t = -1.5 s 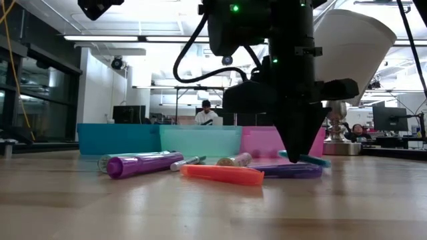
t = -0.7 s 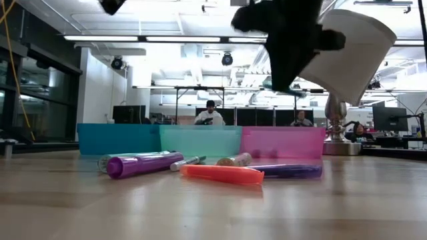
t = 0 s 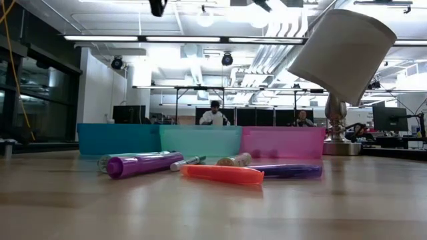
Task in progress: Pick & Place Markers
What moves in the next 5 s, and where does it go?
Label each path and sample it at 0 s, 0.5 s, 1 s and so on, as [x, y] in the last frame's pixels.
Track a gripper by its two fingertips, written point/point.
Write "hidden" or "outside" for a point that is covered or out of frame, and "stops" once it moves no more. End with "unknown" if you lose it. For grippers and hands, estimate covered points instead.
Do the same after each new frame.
teal pen: hidden hidden hidden hidden hidden hidden [173, 53] [162, 77] [152, 107] [148, 121] hidden
robot's left gripper: outside outside outside outside outside outside [195, 34]/[195, 33] [158, 90]/[158, 89] [148, 114]/[149, 113] [148, 122]/[149, 122] [143, 124]/[150, 119]
robot's right gripper: outside/[254, 1] outside outside outside outside outside outside outside/[299, 0] outside/[298, 4] [277, 9]/[288, 18] [280, 4]/[291, 14]

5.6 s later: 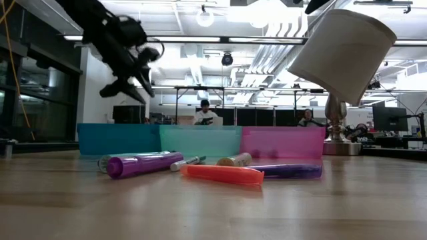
yellow highlighter: [235, 162] [235, 162] [235, 162] [235, 162] [235, 162] [235, 162] [235, 162] [239, 162] [245, 163] [253, 164] [266, 166]
robot's left gripper: [146, 101]/[153, 95] [160, 75]/[165, 68] [161, 49]/[165, 38] [136, 10]/outside [108, 12]/outside [96, 13]/outside stops
robot's right gripper: [297, 4]/[307, 13] [299, 2]/[309, 11] outside/[305, 1] outside/[254, 11] outside/[219, 19] [207, 63]/[219, 79] [214, 106]/[242, 118] [231, 123]/[260, 132] [230, 145]/[259, 152] [249, 168]/[279, 171] [276, 173]/[305, 172]

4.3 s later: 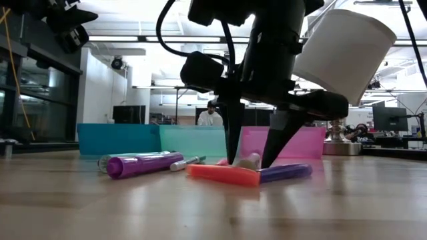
yellow highlighter: [248, 163] [261, 165] [273, 166] [286, 168] [293, 167] [288, 166] [280, 164] [278, 163] [277, 158] [270, 128] [254, 71]
dark purple pen: [277, 173] [286, 174] [296, 175] [306, 175] [333, 175] [342, 175] [341, 174] [338, 174] [335, 174] stops
robot's left gripper: [96, 15]/outside [96, 15]/outside [96, 15]/outside [96, 15]/outside [97, 17]/[89, 1] [98, 18]/[91, 2] [103, 21]/[97, 6] [104, 24]/[99, 9] [106, 28]/[101, 14] [108, 28]/[104, 14] [130, 15]/[127, 0]
robot's right gripper: [228, 163]/[259, 170] [267, 172]/[296, 172] [268, 173]/[297, 173] [261, 172]/[282, 173] [259, 171]/[273, 172] [256, 169]/[263, 169] [254, 165]/[261, 165] [251, 164]/[257, 164] [253, 164]/[259, 164] [248, 130]/[253, 131] [233, 68]/[238, 70]

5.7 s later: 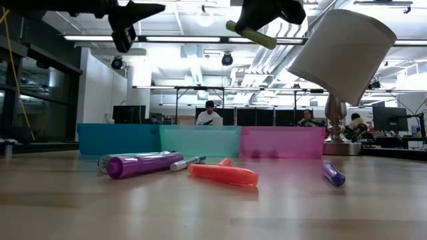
yellow highlighter: [252, 35] [250, 31] [230, 3] [242, 20] [252, 44] [256, 78] [261, 113] [261, 121] [263, 144] [264, 153] [264, 153]
robot's left gripper: [167, 3]/outside outside outside outside outside outside outside outside outside outside outside
robot's right gripper: [237, 32]/[240, 35] [235, 27]/[238, 30] outside/[217, 0] outside [250, 44]/[253, 46] [248, 87]/[251, 87] [252, 115]/[256, 114] [253, 123]/[257, 123] [255, 125]/[263, 124] [250, 114]/[263, 115] [252, 87]/[266, 91]

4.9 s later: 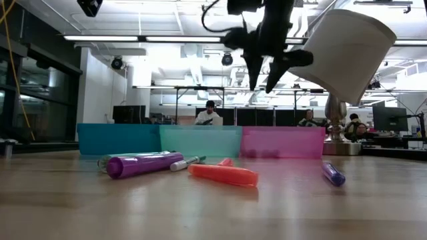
robot's right gripper: [251, 91]/[265, 94] [263, 67]/[281, 74] [291, 43]/[314, 54] [299, 66]/[331, 75] [305, 132]/[348, 135] [315, 172]/[359, 171] [329, 174]/[372, 172] [328, 193]/[373, 191] [331, 192]/[364, 189] [316, 186]/[333, 184] [320, 185]/[325, 185]

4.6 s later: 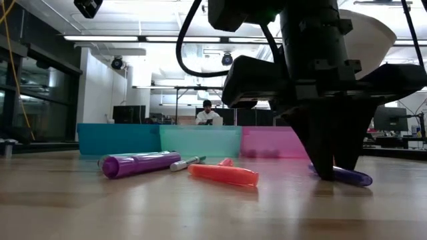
dark purple pen: [340, 174] [337, 173] [334, 172] [312, 165] [266, 110] [225, 18] hidden hidden hidden hidden hidden
robot's right gripper: [316, 186]/[329, 184] [321, 186]/[325, 185] [319, 185]/[323, 184] [303, 167]/[307, 166] [262, 112]/[264, 112] [222, 19]/[223, 21] outside outside stops

